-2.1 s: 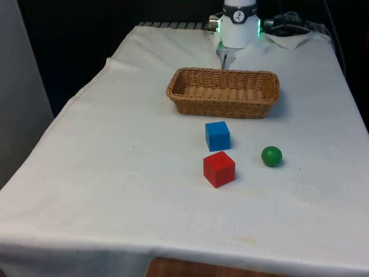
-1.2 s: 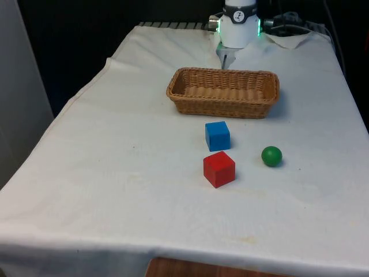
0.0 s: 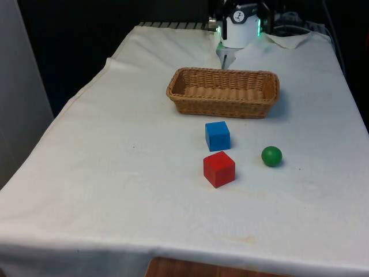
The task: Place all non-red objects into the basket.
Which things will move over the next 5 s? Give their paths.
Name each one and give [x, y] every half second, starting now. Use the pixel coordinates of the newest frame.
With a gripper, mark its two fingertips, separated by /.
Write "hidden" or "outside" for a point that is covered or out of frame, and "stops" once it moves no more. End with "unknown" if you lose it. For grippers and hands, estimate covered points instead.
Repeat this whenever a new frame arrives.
robot gripper: [225, 39]/[269, 34] [219, 58]/[262, 51] [207, 80]/[248, 72] [205, 94]/[245, 87] [205, 105]/[245, 98] [205, 115]/[244, 108] [204, 125]/[243, 118] [200, 135]/[238, 128] [198, 140]/[235, 133] [201, 142]/[232, 137] [204, 136]/[230, 131]

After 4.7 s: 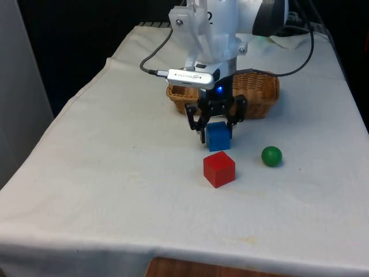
blue cube: [217, 136] [217, 125] [216, 114] [214, 98] [210, 77] [208, 64] [208, 55] [210, 52] [209, 61] [208, 69] [207, 77]
robot gripper: [204, 143]/[231, 138] [204, 132]/[230, 127] [204, 120]/[229, 116] [202, 105]/[227, 100] [198, 83]/[223, 79] [196, 70]/[220, 66] [196, 61]/[220, 56] [199, 58]/[222, 54] [198, 66]/[221, 62] [198, 75]/[219, 71] [197, 82]/[218, 78]

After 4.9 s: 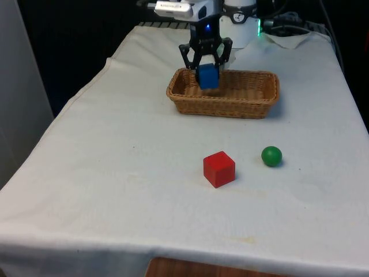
blue cube: [208, 76] [206, 81] [205, 86] stops
robot gripper: [197, 81]/[218, 78] [194, 85]/[220, 81] [191, 88]/[221, 84] [192, 82]/[223, 76] [198, 68]/[232, 62] [212, 67]/[246, 60] [224, 72]/[259, 65] [230, 83]/[266, 75] [236, 96]/[273, 86] [244, 111]/[282, 100] [251, 125]/[290, 114]

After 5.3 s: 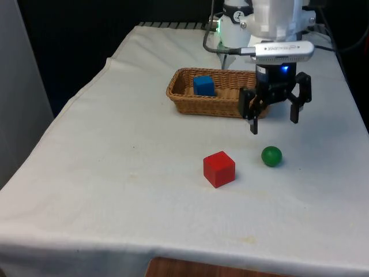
green ball: [272, 156] [272, 156] [272, 156] [272, 156] [272, 156] [274, 156] [276, 139] [277, 121] [274, 106] [270, 94] [265, 82]
robot gripper: [255, 134]/[295, 123] [258, 148]/[297, 137] [257, 157]/[295, 145] [257, 163]/[294, 151] [258, 164]/[292, 153] [266, 166]/[285, 159] [267, 149]/[287, 143] [267, 132]/[287, 125] [265, 116]/[285, 110] [260, 104]/[280, 98] [256, 91]/[275, 85]

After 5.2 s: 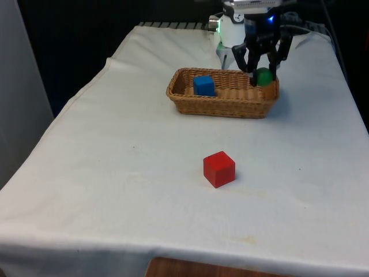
green ball: [264, 77] [255, 73] [250, 75] [248, 85] [246, 90] [247, 95] stops
robot gripper: [254, 86]/[273, 80] [247, 82]/[265, 76] [242, 84]/[259, 78] [240, 93]/[257, 88] [237, 97]/[255, 91] [231, 98]/[259, 88] [232, 89]/[261, 79] [235, 72]/[265, 59] [237, 61]/[269, 50] [238, 53]/[272, 42] [237, 51]/[273, 41]

